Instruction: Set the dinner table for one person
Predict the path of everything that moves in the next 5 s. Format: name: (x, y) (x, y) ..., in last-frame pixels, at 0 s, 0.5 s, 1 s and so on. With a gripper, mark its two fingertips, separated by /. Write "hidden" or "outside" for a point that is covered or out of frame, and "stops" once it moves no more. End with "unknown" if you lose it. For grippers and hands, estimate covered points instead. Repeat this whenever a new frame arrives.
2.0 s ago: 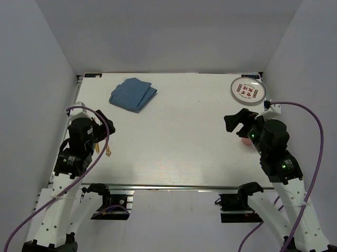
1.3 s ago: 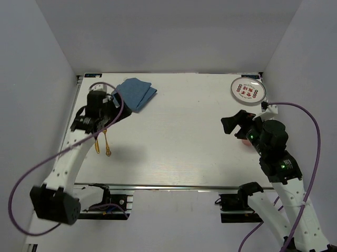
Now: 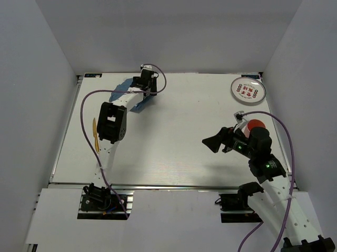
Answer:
blue cloth placemat: (133, 94) (133, 94) (133, 94) (136, 94) (147, 97) (164, 105) (166, 110) (165, 111) stops
robot's left gripper: (138, 92)/(151, 92) (137, 84)/(150, 84) (137, 88)/(150, 89) (143, 90)/(144, 90) (157, 78)/(157, 78) (157, 96)/(162, 95) (144, 124)/(155, 121) (132, 129)/(146, 124) (131, 132)/(146, 127) (133, 129)/(147, 124) (116, 135)/(128, 124)
robot's right gripper: (203, 140)/(213, 137) (202, 140)/(212, 138) (201, 140)/(212, 138) (201, 140)/(212, 138) (201, 134)/(213, 135) (197, 128)/(207, 128) (188, 131)/(197, 131) (184, 119)/(191, 122) (187, 120)/(187, 120) (184, 112)/(184, 112) (144, 96)/(144, 96)

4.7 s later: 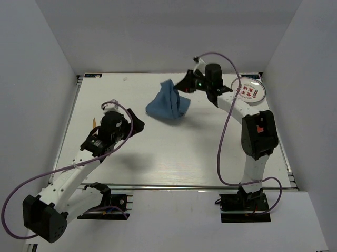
blue cloth placemat: (168, 102) (161, 113) (155, 122) (164, 127) (165, 126) (166, 106) (171, 115) (168, 108) (165, 104) (168, 110) (168, 110)
robot's left gripper: (128, 130)/(143, 123) (115, 141)/(128, 130) (118, 144)/(130, 133) (125, 149)/(136, 138) (133, 138)/(133, 138) (124, 80)/(124, 80) (134, 63)/(134, 63) (127, 38)/(127, 38) (124, 129)/(135, 120) (124, 120)/(137, 110) (130, 124)/(145, 118)
robot's right gripper: (173, 87)/(173, 87) (161, 132)/(161, 132) (183, 115)/(183, 115) (194, 126)/(194, 126) (196, 124)/(196, 124) (212, 90)/(212, 90) (210, 64)/(210, 64) (219, 37)/(219, 37) (204, 123)/(214, 128) (199, 102)/(211, 106) (221, 88)/(232, 98)

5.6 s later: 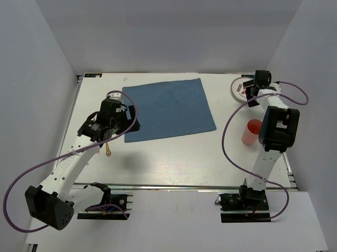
white plate with red characters: (248, 90) (248, 90) (247, 89) (242, 88) (226, 76) (193, 67) (177, 89) (166, 108) stops
robot's left gripper: (121, 127)/(139, 125) (117, 125)/(134, 122) (116, 125)/(134, 122) (116, 125)/(134, 122) (114, 126)/(132, 122) (111, 125)/(129, 120) stops
robot's right gripper: (245, 88)/(249, 102) (244, 97)/(246, 107) (245, 99)/(246, 104) (245, 96)/(245, 96) (237, 89)/(237, 89) (206, 75)/(206, 75) (184, 104)/(184, 104) (181, 108)/(182, 109) (186, 90)/(197, 95) (227, 103)/(241, 111) (241, 106)/(256, 116)

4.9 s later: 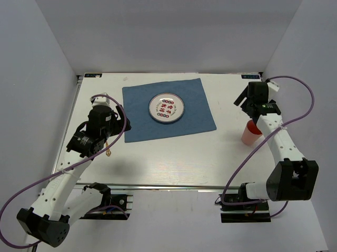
pink cup: (253, 132) (252, 132) (247, 129) (226, 102) (196, 84) (195, 77) stops
robot's left gripper: (111, 126)/(128, 121) (111, 126)/(128, 121) (111, 125)/(128, 121) (111, 126)/(129, 121) (111, 126)/(128, 121) (111, 126)/(129, 121) (111, 126)/(129, 121) (105, 132)/(122, 124) (90, 136)/(103, 125) (90, 146)/(101, 138) (93, 142)/(97, 138)
robot's right gripper: (240, 103)/(255, 113) (240, 118)/(253, 126) (247, 123)/(247, 123) (219, 88)/(219, 88) (190, 76)/(190, 76) (191, 74)/(191, 74) (181, 75)/(196, 72) (194, 58)/(213, 57) (182, 131)/(194, 129) (178, 128)/(188, 125) (178, 128)/(188, 124)

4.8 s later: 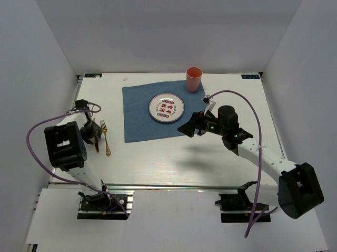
gold knife: (96, 135) (93, 136) (92, 127) (100, 104) (172, 95) (196, 104) (199, 109) stops
gold fork: (106, 138) (113, 134) stops
robot's left gripper: (91, 144)/(98, 138) (94, 140)/(95, 139) (88, 140)/(89, 139) (104, 101)/(106, 100) (176, 100)/(178, 99) (197, 109)/(198, 108) (199, 113)/(200, 113) (199, 114)/(201, 114) (199, 115)/(204, 113) (179, 107)/(194, 100) (119, 118)/(126, 102)
robot's right gripper: (178, 128)/(187, 124) (178, 128)/(188, 124) (178, 127)/(188, 124) (185, 121)/(197, 122) (212, 110)/(227, 116) (220, 111)/(236, 118) (219, 113)/(235, 119) (218, 114)/(234, 120) (216, 115)/(232, 120) (216, 113)/(232, 116) (208, 117)/(223, 119)

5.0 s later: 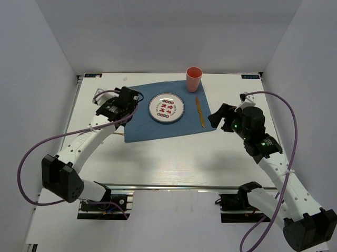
gold fork: (114, 133) (114, 133) (114, 133) (114, 135) (110, 126) (104, 114) (130, 107) (134, 114) (133, 117) stops
robot's left gripper: (123, 116)/(131, 100) (109, 126)/(113, 111) (112, 138)/(116, 125) (114, 139)/(115, 133) (110, 136)/(110, 136) (98, 113)/(98, 113) (133, 99)/(133, 99) (134, 116)/(134, 116) stops
robot's right gripper: (209, 116)/(224, 119) (206, 122)/(220, 124) stops

